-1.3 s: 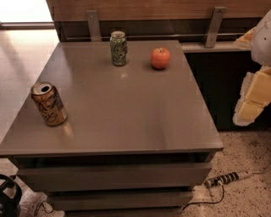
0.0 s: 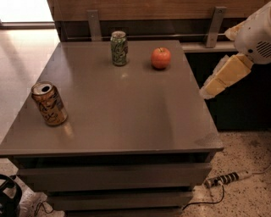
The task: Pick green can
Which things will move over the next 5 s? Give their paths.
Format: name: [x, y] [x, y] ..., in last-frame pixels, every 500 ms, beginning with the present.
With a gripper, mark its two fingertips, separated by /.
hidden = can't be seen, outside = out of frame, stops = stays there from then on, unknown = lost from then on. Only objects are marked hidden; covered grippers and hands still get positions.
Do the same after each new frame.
robot gripper: [203, 95]/[226, 33] [188, 85]/[216, 31] [173, 76]/[206, 28] [160, 66]/[196, 25] [153, 56]/[187, 19] [143, 53]/[176, 19] [133, 50]/[164, 20] [125, 50]/[156, 23] [119, 51]/[149, 27] [113, 52]/[142, 29] [108, 53]/[136, 31]

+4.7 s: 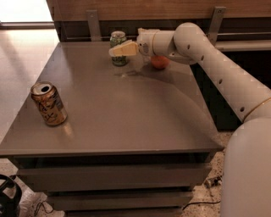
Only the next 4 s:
green can: [119, 48] [119, 48] [119, 48] [118, 48] [117, 49] [116, 49] [115, 47] [117, 37] [118, 27]
robot gripper: [111, 53]/[139, 30] [107, 53]/[135, 32] [106, 50]/[126, 35] [107, 48]/[118, 37] [106, 47]/[116, 38] [106, 47]/[115, 38] [106, 45]/[114, 36] [107, 36]/[116, 26] [107, 26]/[117, 15]

